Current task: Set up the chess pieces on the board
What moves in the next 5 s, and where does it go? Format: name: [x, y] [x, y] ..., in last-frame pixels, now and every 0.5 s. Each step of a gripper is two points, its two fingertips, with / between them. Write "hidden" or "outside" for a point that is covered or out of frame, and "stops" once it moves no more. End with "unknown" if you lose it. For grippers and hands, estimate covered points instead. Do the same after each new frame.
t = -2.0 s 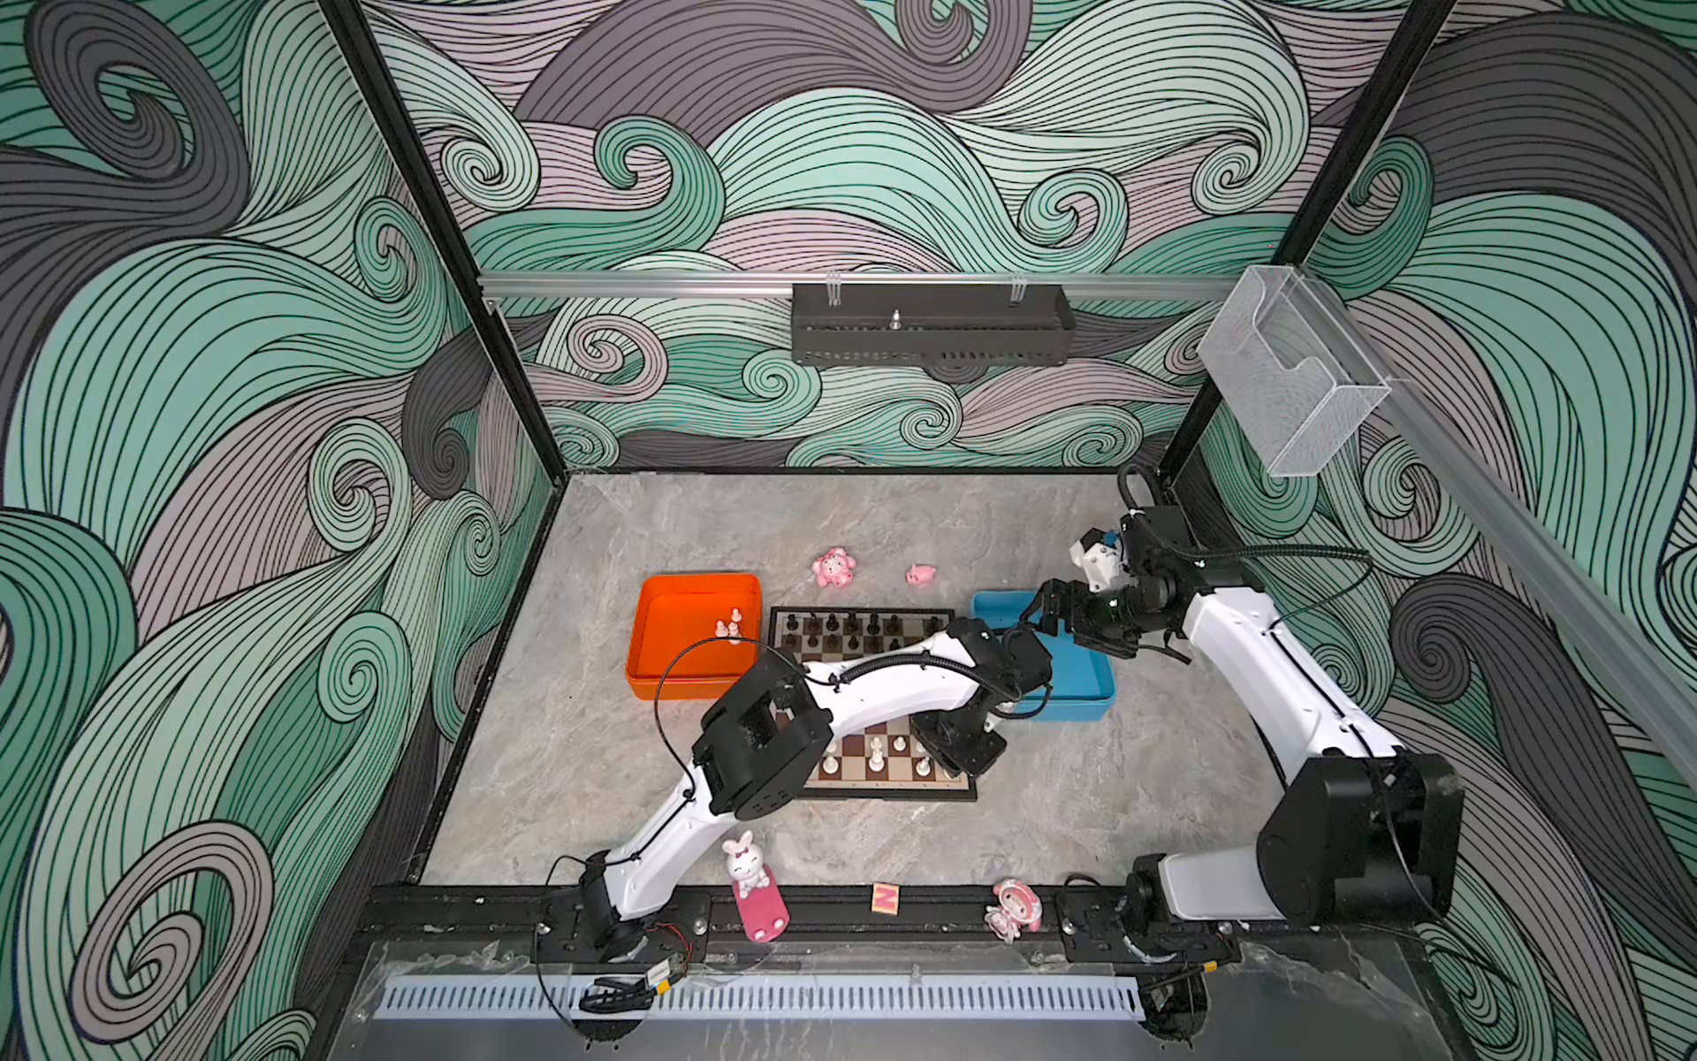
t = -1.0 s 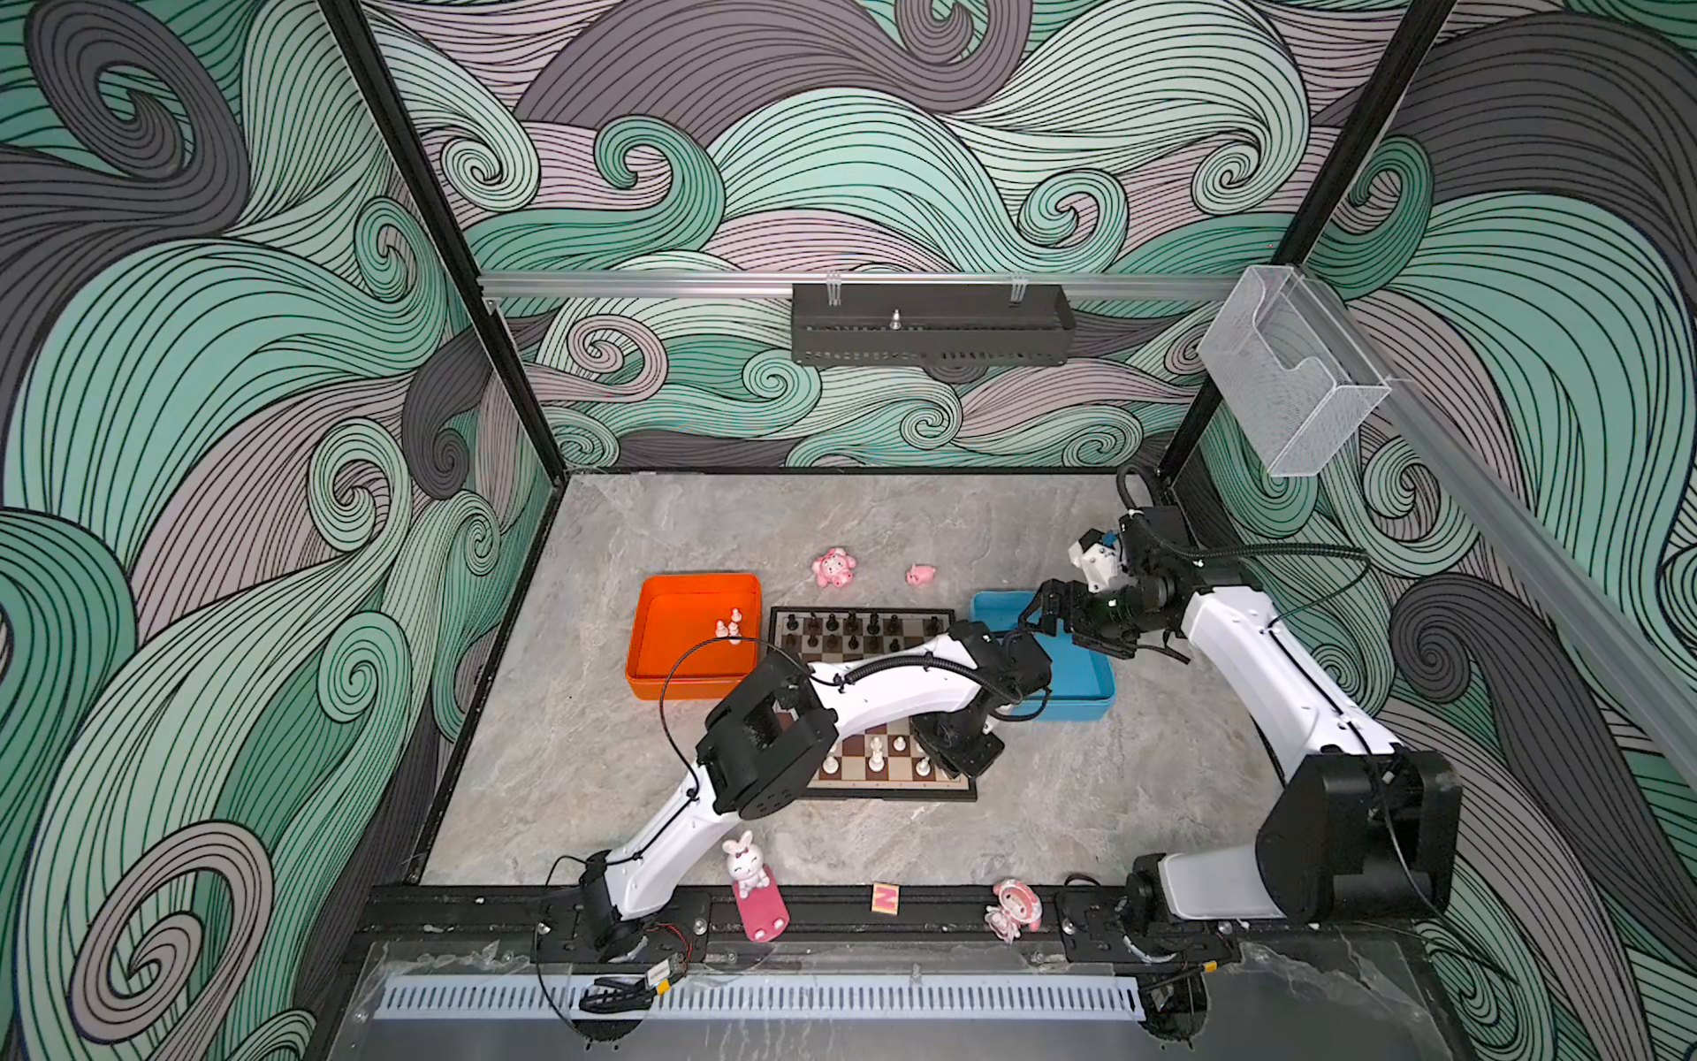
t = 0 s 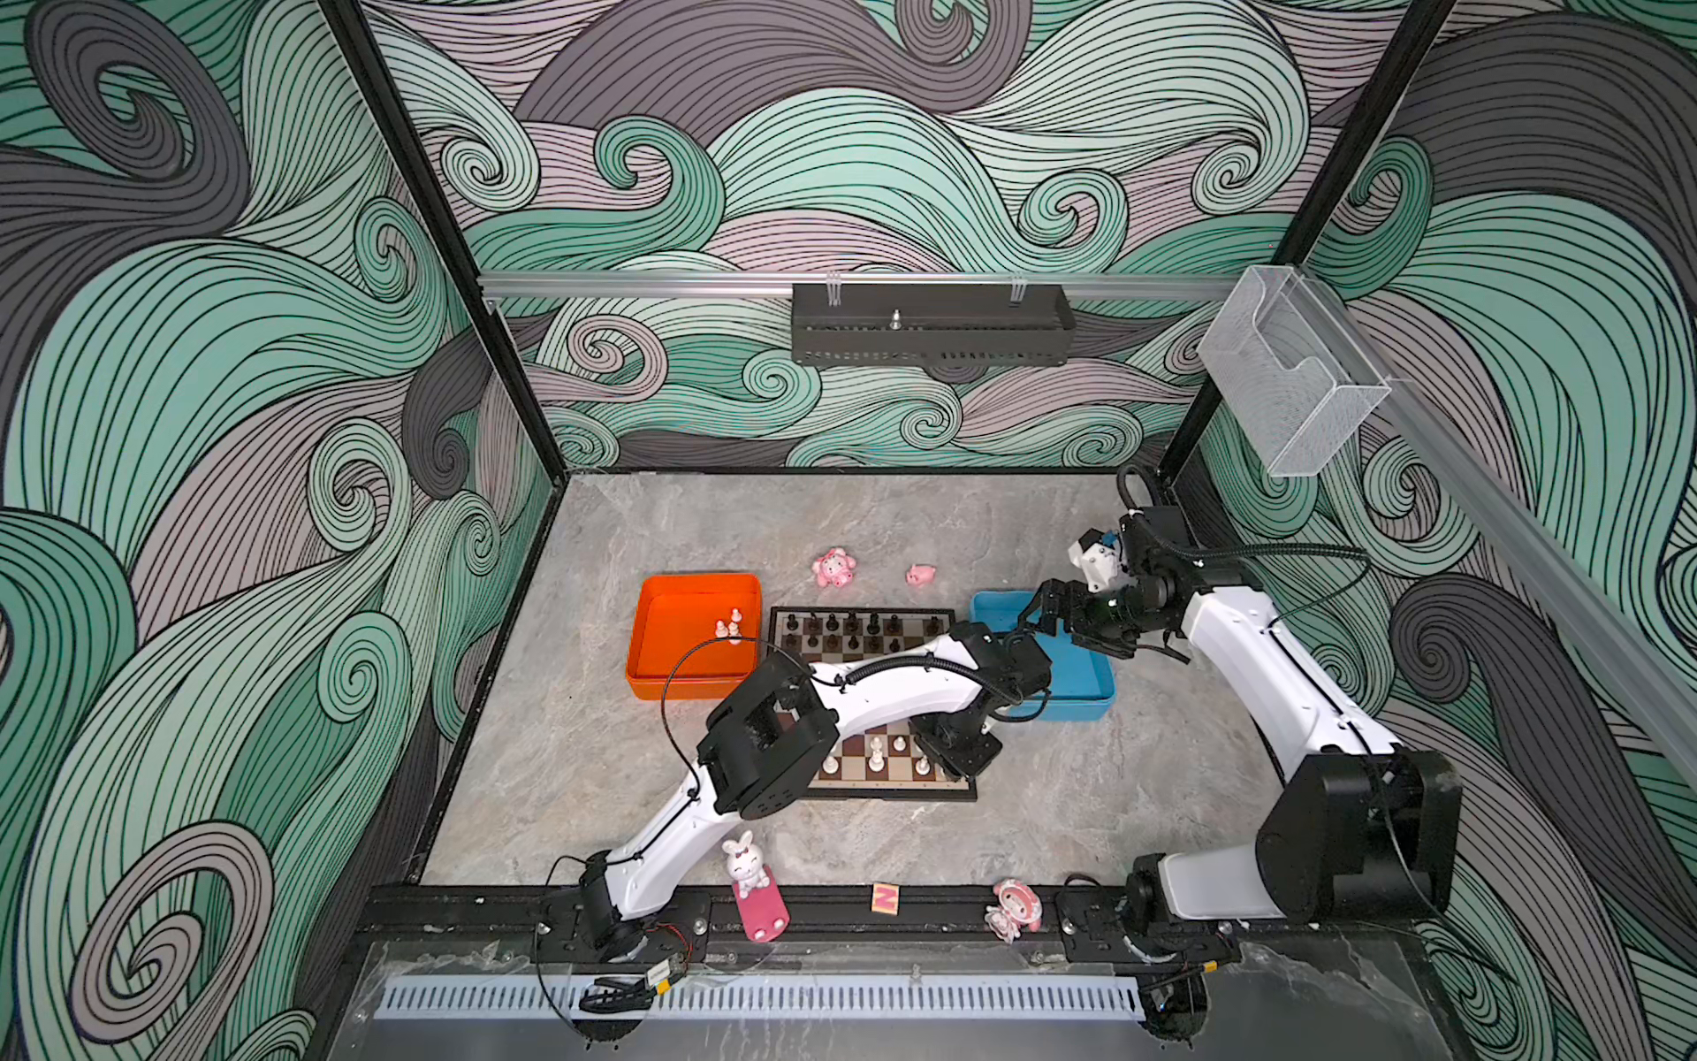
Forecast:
robot's left gripper: [936, 761]/[952, 777] [937, 754]/[954, 771] [929, 705]/[969, 742] [792, 609]/[847, 625] [725, 593]/[780, 595] [730, 595]/[783, 597] [732, 599]/[785, 600] stops
robot's right gripper: [1020, 621]/[1071, 639] [1020, 621]/[1071, 639] [1029, 617]/[1073, 633] [1019, 618]/[1049, 627] [1018, 611]/[1044, 619] [1013, 611]/[1041, 617] [1005, 614]/[1030, 611] [1012, 621]/[1037, 626] stops

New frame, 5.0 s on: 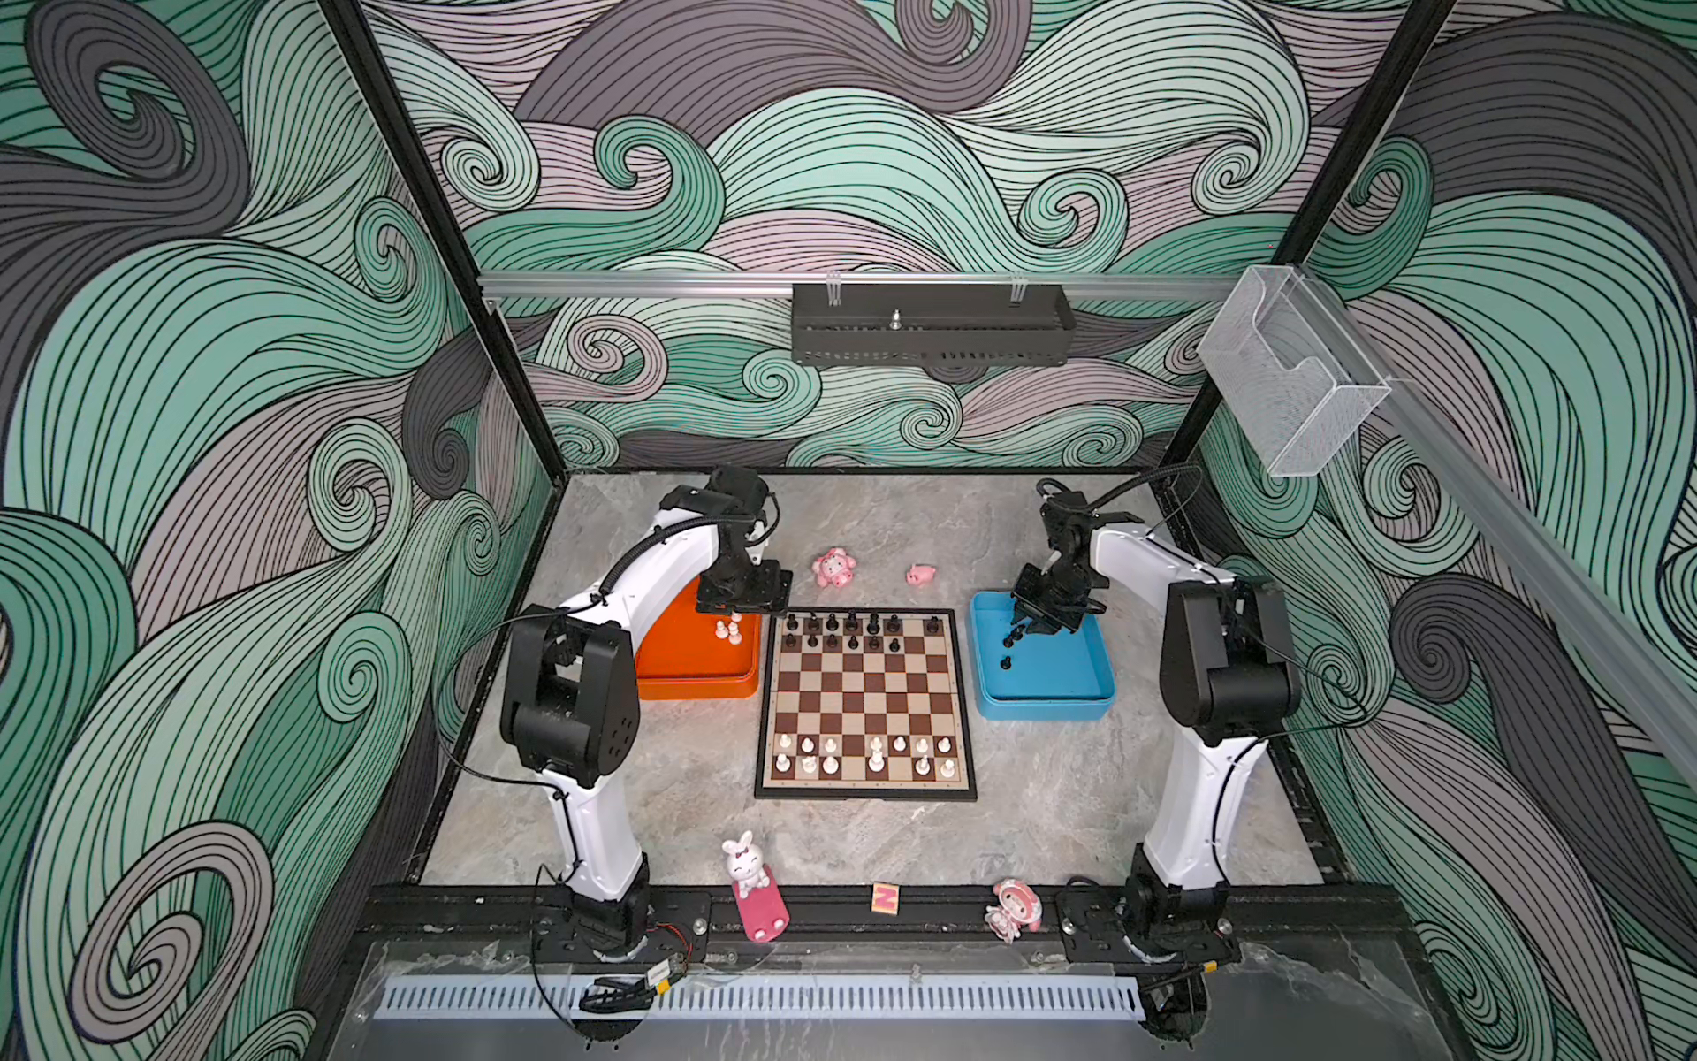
black chess piece: [1018, 629] [1018, 629] [1003, 614] [955, 592] [915, 607] [915, 618] stops
robot's left gripper: [733, 612]/[784, 614] [733, 613]/[785, 615] [733, 612]/[785, 613] [712, 608]/[764, 605] [699, 605]/[750, 599] [700, 606]/[752, 599] [701, 606]/[753, 599] [702, 607]/[753, 599] [702, 607]/[753, 600] [693, 607]/[745, 599] [686, 619]/[737, 610]
robot's right gripper: [1014, 622]/[1027, 630] [1018, 625]/[1022, 628] [1016, 610]/[1019, 611] [950, 577]/[954, 577] [918, 599]/[921, 599] [915, 614]/[919, 614] [913, 616]/[916, 616] [913, 618]/[916, 618] [906, 616]/[922, 616] [898, 575]/[941, 576] [963, 608]/[1026, 616]

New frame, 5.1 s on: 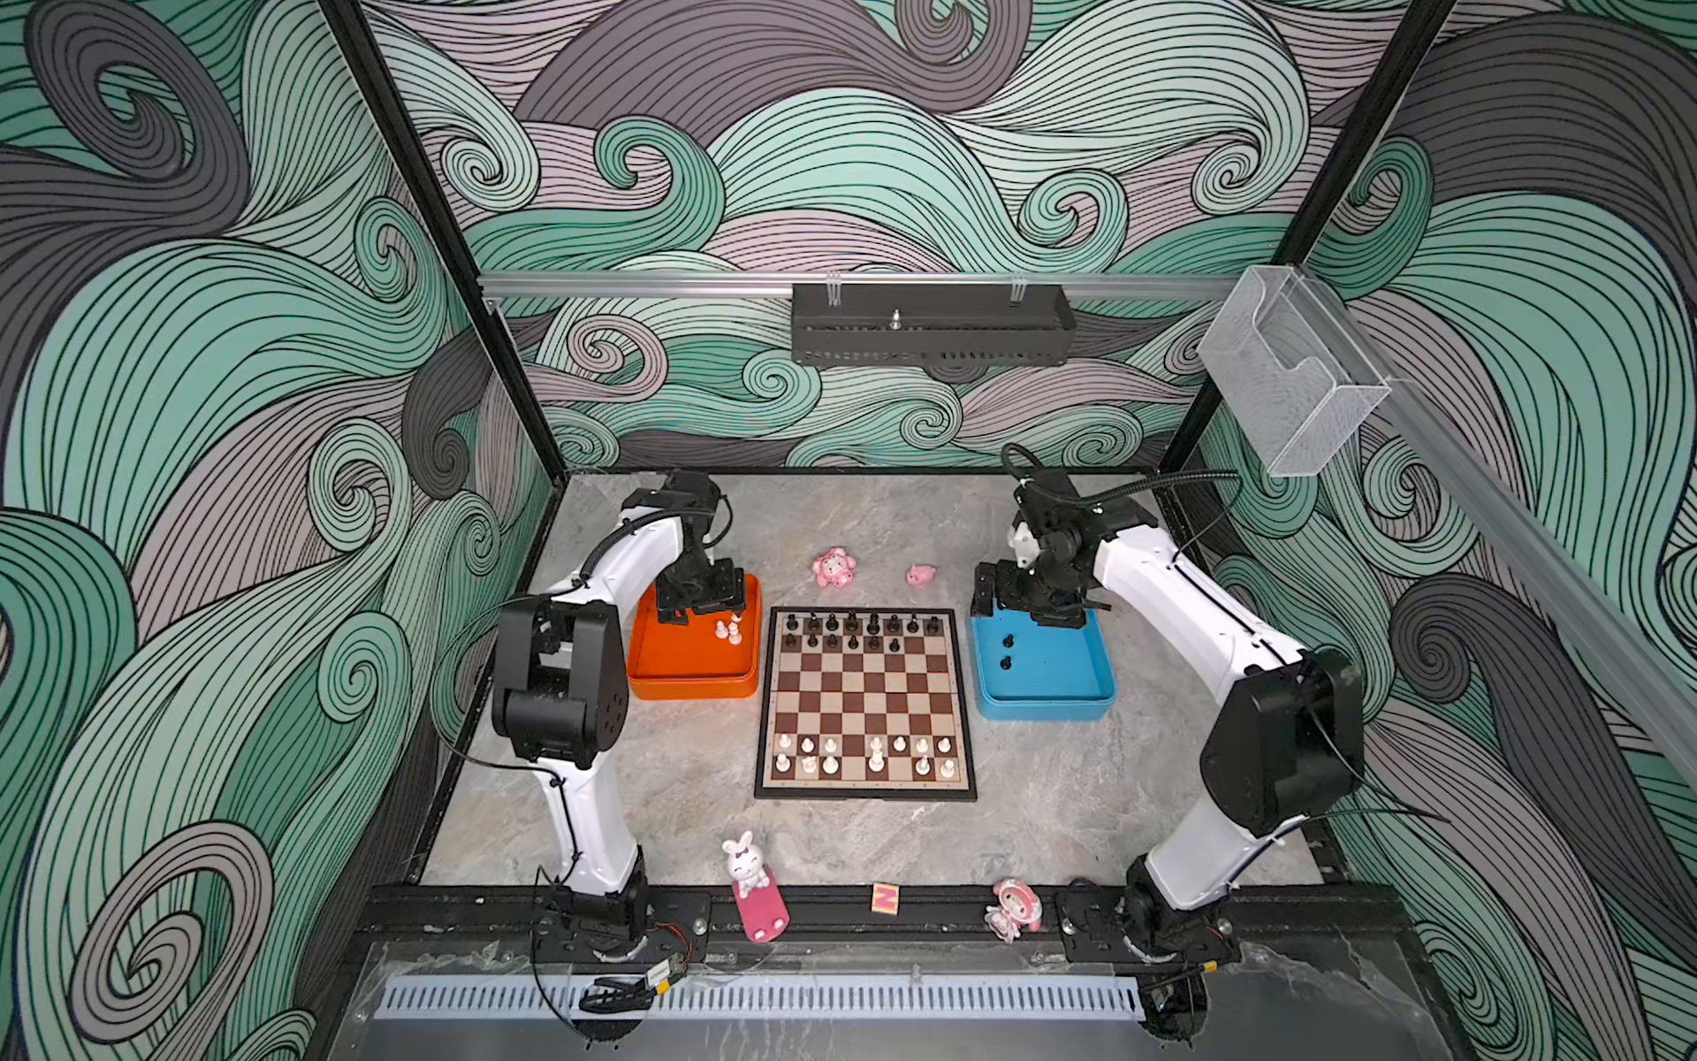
robot's right gripper: [972, 612]/[1035, 621] [959, 623]/[1014, 630] [890, 743]/[936, 718] [872, 766]/[904, 745] [865, 764]/[885, 751] [866, 760]/[879, 753] [872, 760]/[881, 755] [869, 753]/[875, 749] [851, 759]/[857, 755] stops

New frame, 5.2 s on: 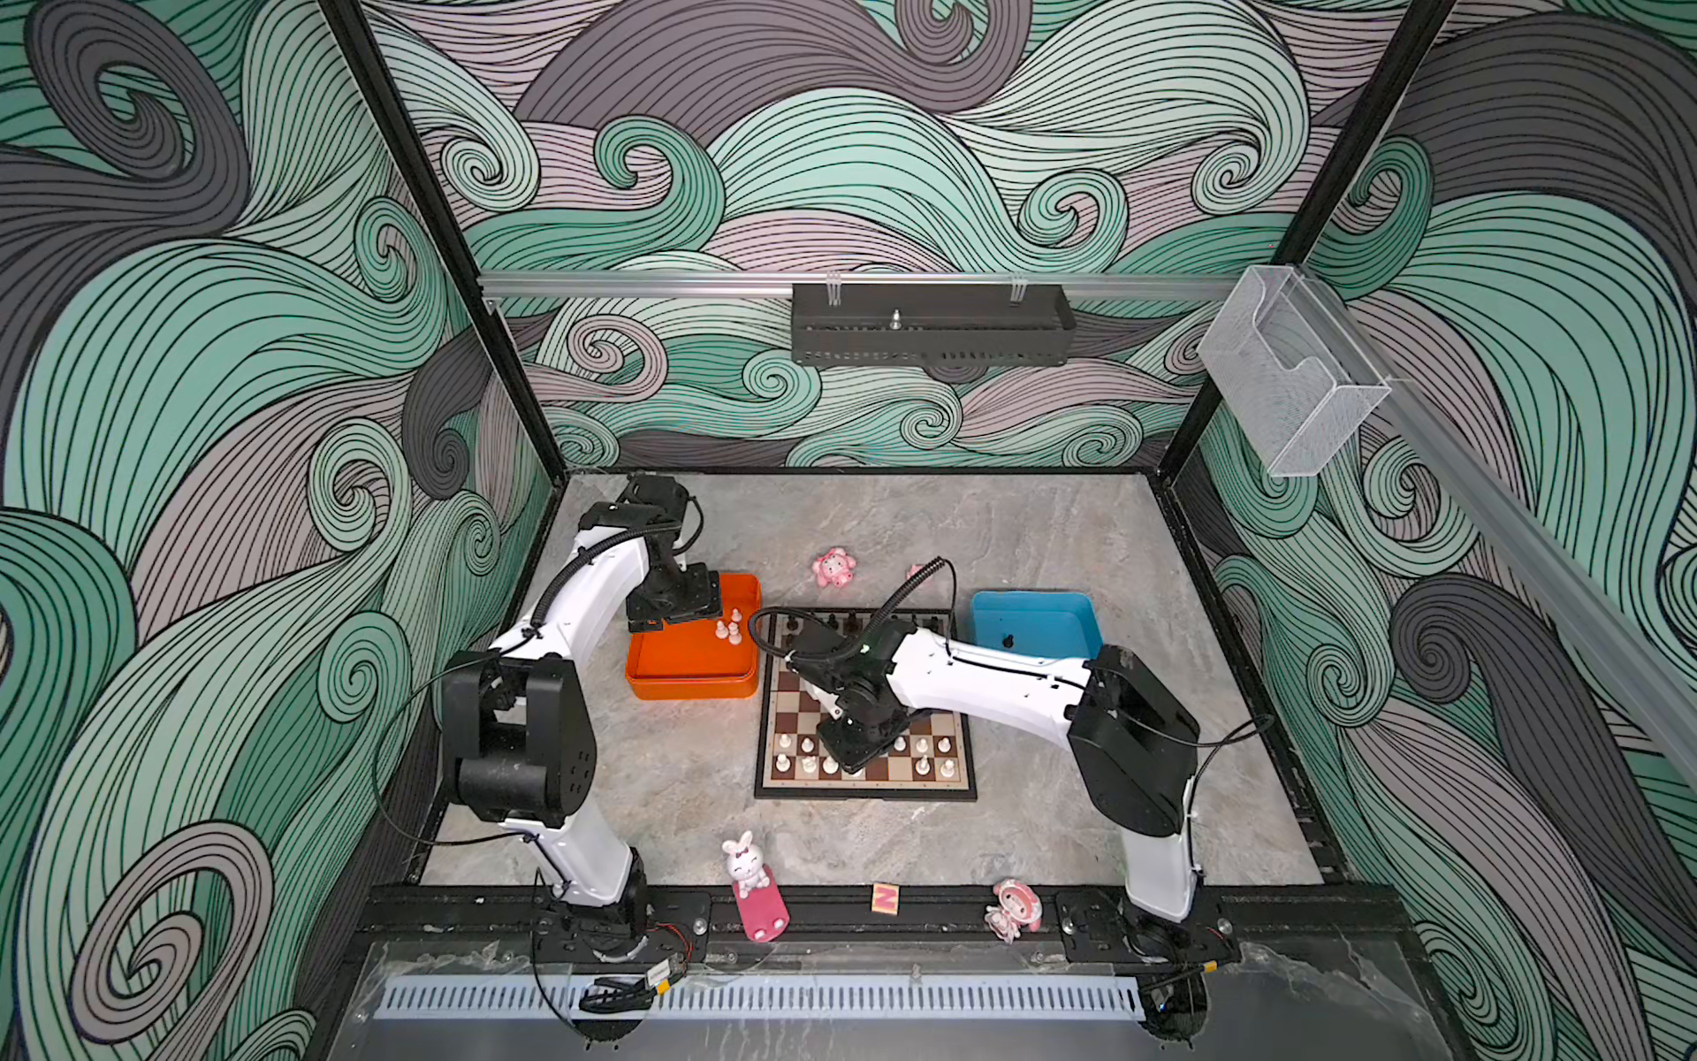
robot's left gripper: [662, 626]/[714, 615] [663, 626]/[714, 615] [663, 626]/[714, 616] [674, 634]/[724, 621] [698, 617]/[742, 608] [713, 625]/[739, 620] [720, 628]/[739, 625] [727, 629]/[741, 627] stops
robot's right gripper: [852, 763]/[859, 758] [850, 762]/[858, 756] [845, 765]/[864, 752] [850, 711]/[894, 689] [924, 682]/[969, 673] [936, 680]/[980, 674] [944, 680]/[987, 676] stops

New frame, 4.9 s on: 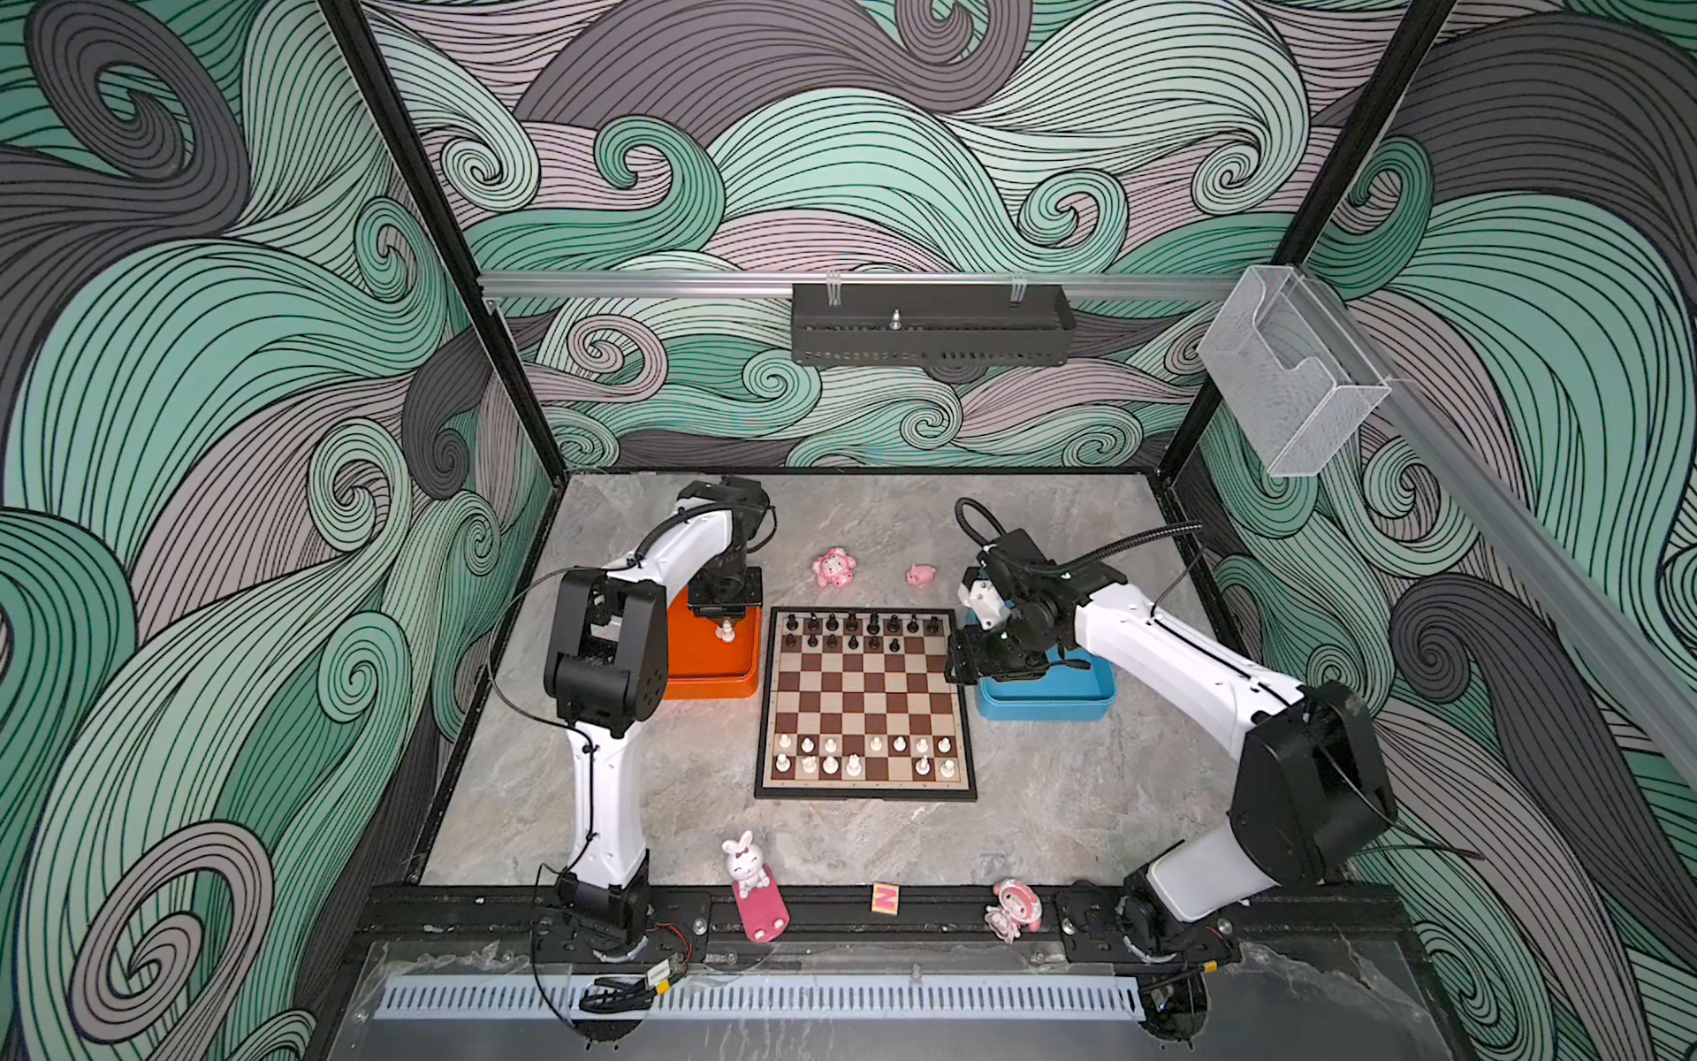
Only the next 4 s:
tall white chess piece: [729, 629] [805, 675] [880, 721] [880, 736] [880, 750] [880, 764] stops
robot's left gripper: [725, 625]/[731, 625] [797, 615]/[803, 616] [877, 709]/[884, 712] [884, 741]/[891, 744] [884, 749]/[890, 753] stops
robot's right gripper: [947, 677]/[991, 674] [968, 663]/[1014, 662] [1013, 648]/[1059, 657] stops

